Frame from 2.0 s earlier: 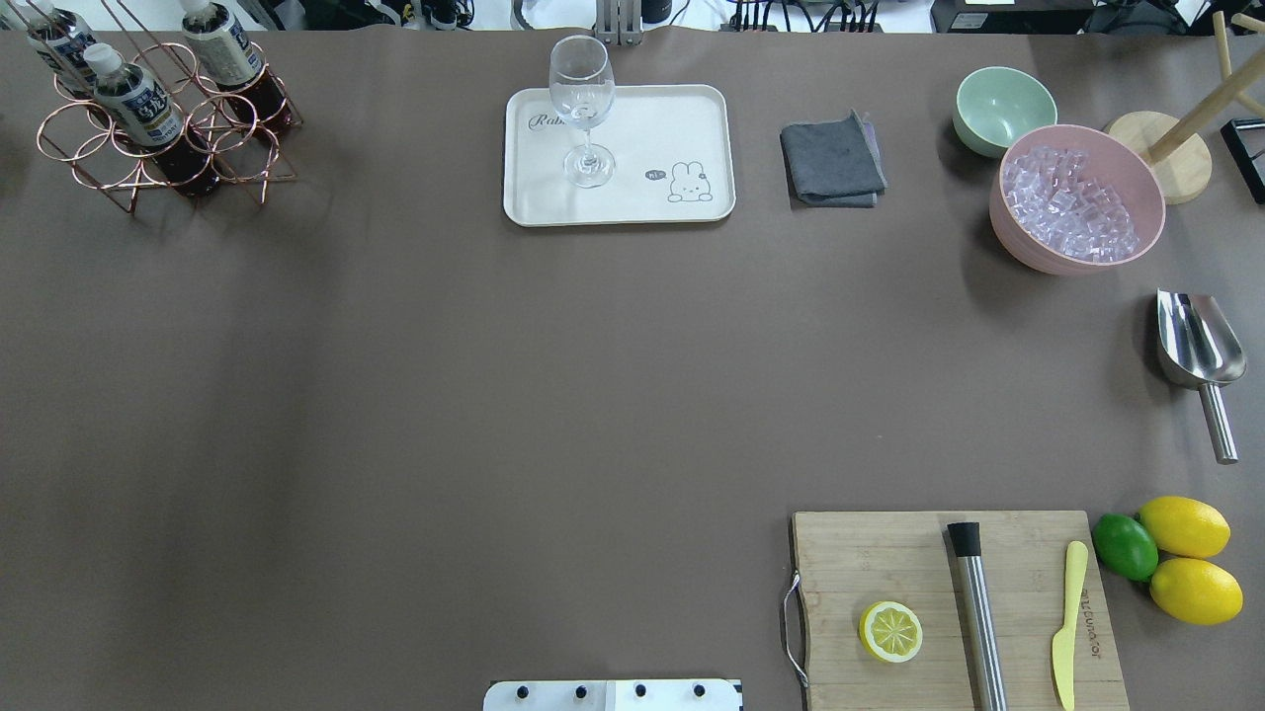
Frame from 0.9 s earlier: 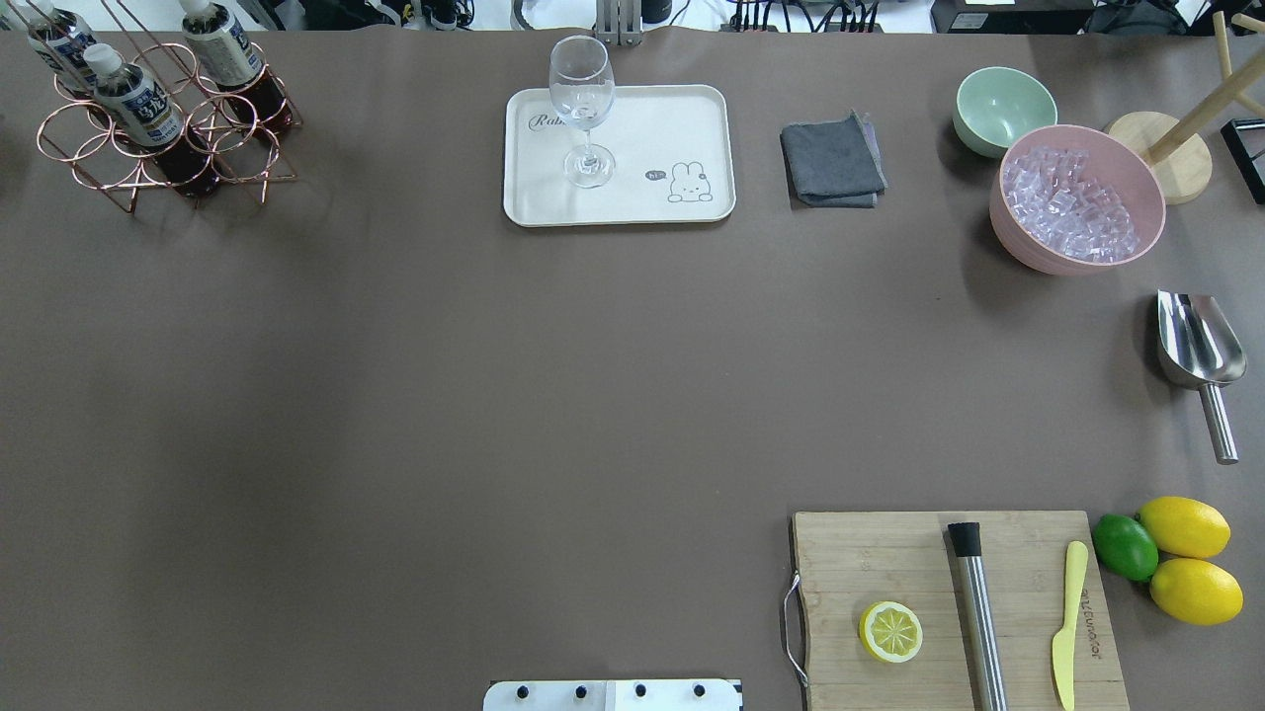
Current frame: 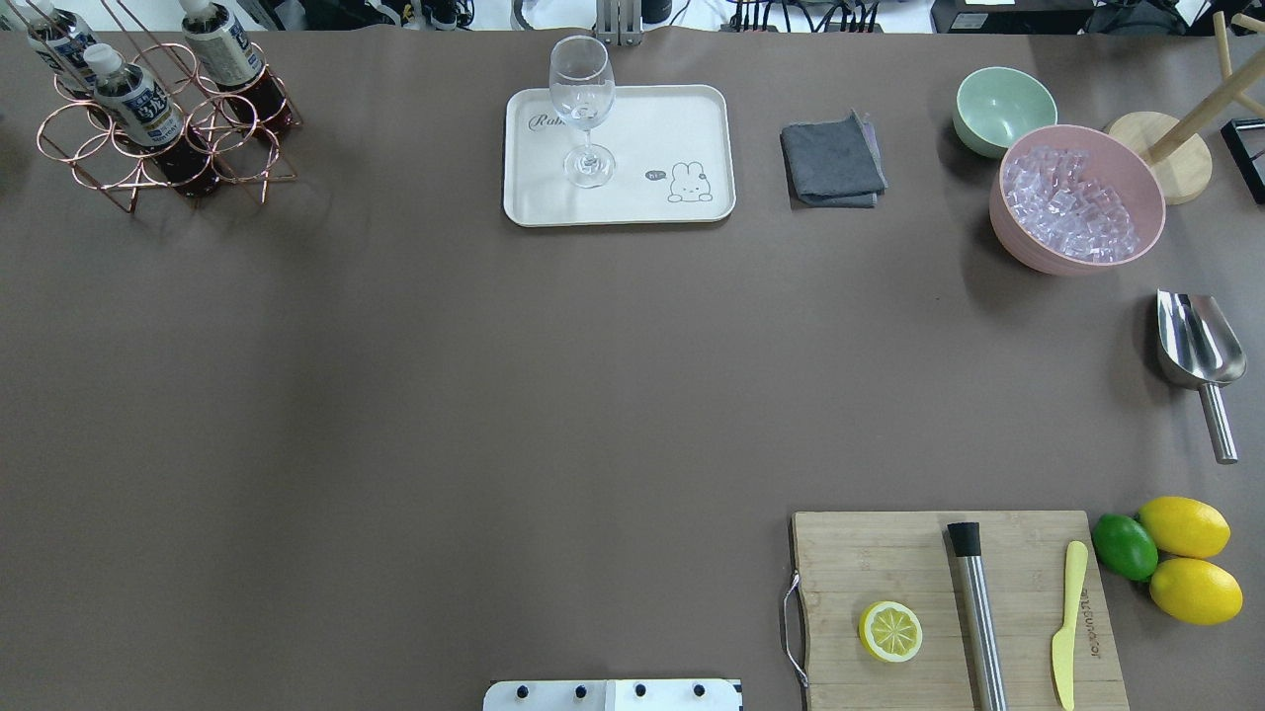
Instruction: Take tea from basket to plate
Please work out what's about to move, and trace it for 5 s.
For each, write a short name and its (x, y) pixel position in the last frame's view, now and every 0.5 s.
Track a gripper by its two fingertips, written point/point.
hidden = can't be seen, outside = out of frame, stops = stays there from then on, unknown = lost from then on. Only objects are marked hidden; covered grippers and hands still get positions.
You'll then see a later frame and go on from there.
copper wire basket: (158, 115) (158, 115) (158, 115) (158, 114) (152, 106) (147, 98) (147, 98) (185, 144) (292, 193) (351, 299) (444, 336)
tea bottle with white cap: (239, 67) (239, 67) (239, 67) (239, 66) (233, 56) (228, 46) (229, 43) (273, 81) (373, 129) (442, 245) (517, 261)
tea bottle with white cap: (154, 122) (154, 122) (154, 122) (154, 122) (148, 112) (142, 101) (140, 101) (176, 155) (292, 217) (355, 325) (446, 360)
tea bottle with white cap: (85, 69) (85, 69) (85, 69) (84, 69) (73, 63) (61, 57) (55, 58) (88, 106) (191, 154) (262, 262) (341, 304)
robot's left gripper: outside outside outside outside outside outside outside outside (147, 24)/(149, 46) (269, 142)/(272, 163) (350, 211)/(355, 232)

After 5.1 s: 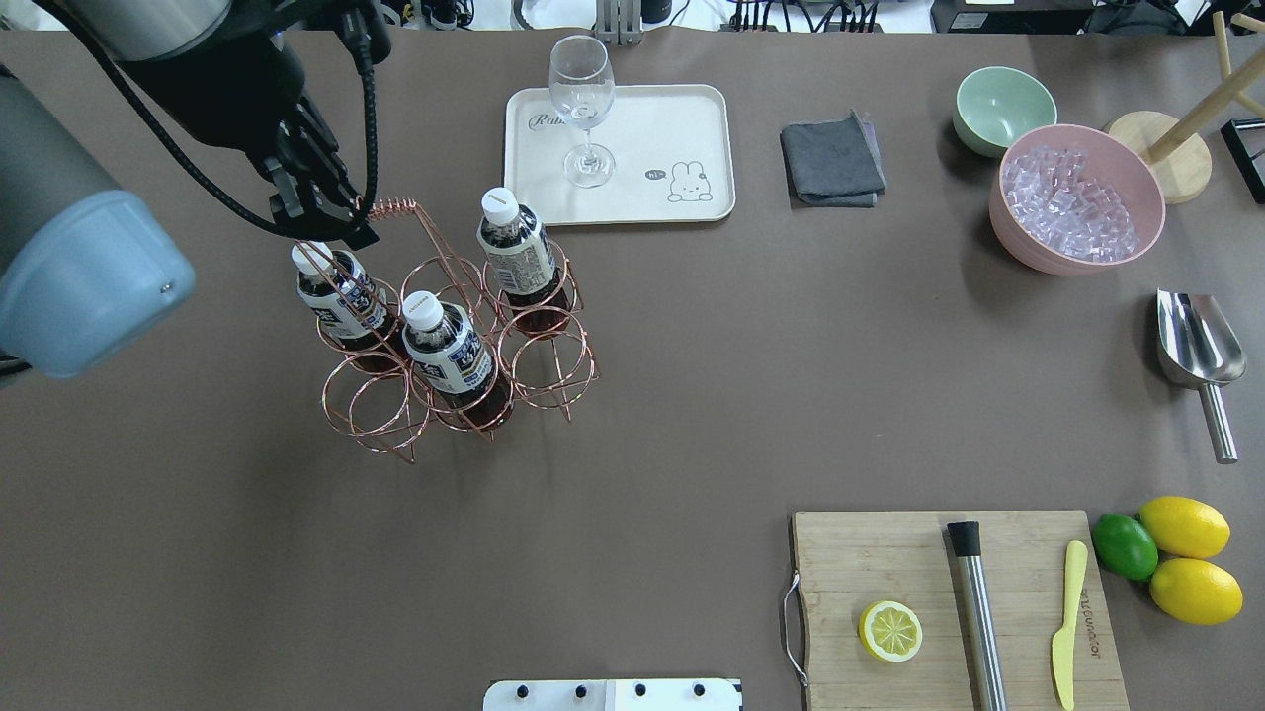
copper wire basket: (455, 340) (499, 375) (528, 381) (551, 379) (561, 377) stops
tea bottle with white cap: (526, 263) (574, 307) (605, 314) (628, 318) (638, 322) (638, 322) (637, 322) (636, 322) (635, 321) (635, 313) (646, 273)
tea bottle with white cap: (457, 363) (505, 402) (534, 408) (555, 406) (563, 409) stops
tea bottle with white cap: (350, 308) (400, 343) (431, 345) (458, 341) stops
robot's left gripper: (359, 216)/(363, 237) (432, 250)/(438, 271) (478, 270)/(484, 292) (514, 263)/(518, 284) stops
robot's right gripper: outside outside outside (1118, 335)/(1196, 342) (971, 316)/(1052, 342) (821, 306)/(904, 341) (692, 278)/(775, 325) (610, 241)/(687, 289) (595, 251)/(664, 293) (613, 268)/(644, 286) (632, 222)/(662, 241)

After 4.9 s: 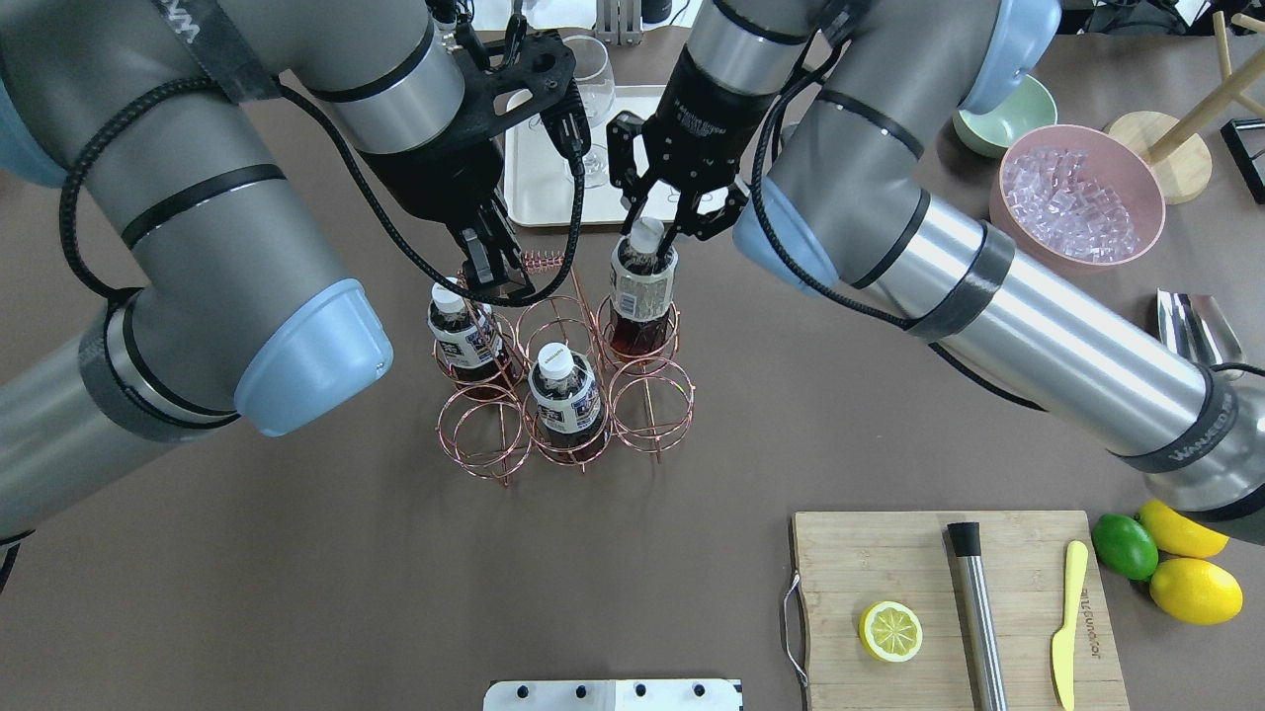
copper wire basket: (561, 375) (562, 375) (545, 367) (472, 335) (397, 304) (210, 261) (138, 285) (132, 243) (134, 192) (137, 151) (129, 150)
tea bottle with white cap: (642, 288) (676, 180) (731, 61) (715, 84) (700, 107) (690, 109) stops
tea bottle with white cap: (567, 403) (566, 402) (551, 394) (477, 361) (401, 327) (206, 287) (111, 298) (104, 253) (109, 199) (117, 160) (114, 160)
tea bottle with white cap: (467, 340) (466, 339) (451, 335) (366, 311) (281, 288) (91, 223) (23, 232) (23, 191) (31, 143) (42, 104) (40, 101)
robot's left gripper: (518, 270)/(522, 290) (518, 270)/(522, 290) (500, 262)/(504, 284) (405, 207)/(411, 229) (264, 165)/(271, 187) (37, 116)/(39, 141) outside outside outside outside outside
robot's right gripper: (628, 239)/(658, 257) (670, 106)/(703, 131) outside (736, 9)/(768, 21) (691, 53)/(721, 59) (682, 64)/(710, 67) (661, 64)/(693, 67) (660, 19)/(735, 25) (799, 17)/(878, 15) (1011, 109)/(1087, 109) (1241, 236)/outside

